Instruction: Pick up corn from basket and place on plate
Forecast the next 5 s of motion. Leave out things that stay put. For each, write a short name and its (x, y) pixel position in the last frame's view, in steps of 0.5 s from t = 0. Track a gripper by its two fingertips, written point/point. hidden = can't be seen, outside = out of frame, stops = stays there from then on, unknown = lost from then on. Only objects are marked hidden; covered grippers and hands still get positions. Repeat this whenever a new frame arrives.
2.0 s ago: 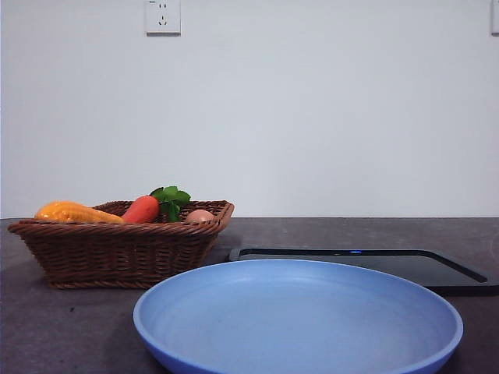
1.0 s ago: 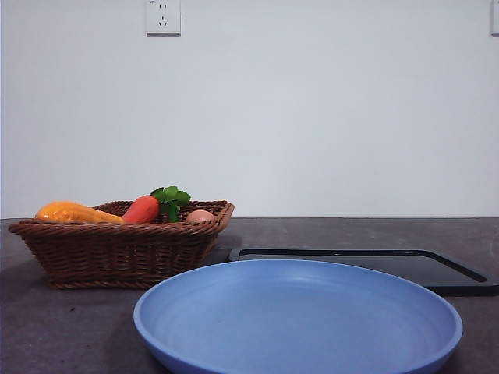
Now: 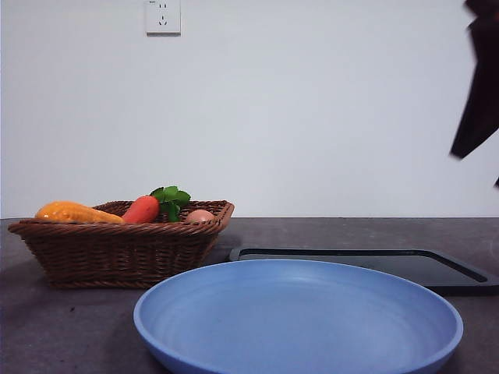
orange corn cob: (82, 220) (82, 220) (82, 220) (82, 220) (82, 220) (82, 220) (86, 219) (82, 218) (80, 217) (195, 70) (289, 133)
blue plate: (298, 322) (298, 322) (296, 322) (319, 299) (343, 165) (345, 146) (345, 145) (345, 145) (342, 140) (325, 176) (317, 175)
left gripper: outside outside outside (0, 107)/(56, 80) (81, 190)/(129, 200) (75, 215)/(114, 229) (78, 216)/(115, 231) (80, 216)/(109, 231) (83, 216)/(104, 230) (168, 63)/(215, 66) (269, 131)/(313, 127)
right gripper: (455, 157)/(496, 186) (394, 279)/(431, 296) (397, 307)/(406, 312) (414, 257)/(421, 264) (444, 142)/(452, 150) (448, 127)/(455, 136) (446, 125)/(454, 134) (445, 125)/(453, 134) (441, 122)/(448, 131) (415, 163)/(421, 169) (404, 169)/(409, 174)

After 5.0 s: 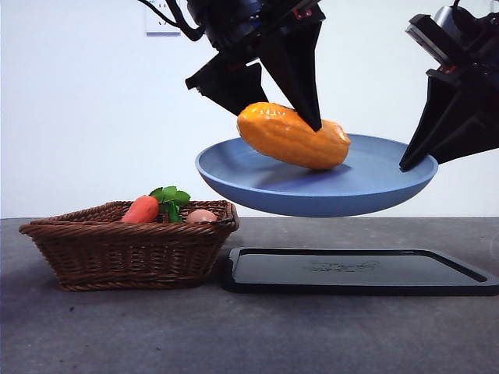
orange corn cob: (293, 136) (288, 140) (361, 181) (369, 223) (371, 245) (366, 246) stops
blue plate: (317, 175) (311, 158) (335, 186) (350, 227) (352, 252) stops
left gripper: (273, 134)/(317, 130) (267, 142)/(326, 129) (260, 65)/(317, 28) outside outside outside outside outside outside outside outside
right gripper: (403, 169)/(409, 175) (397, 162)/(403, 168) (420, 183)/(426, 188) (421, 224)/(426, 230) (416, 236)/(437, 266) (457, 181)/(497, 200) outside outside outside outside outside

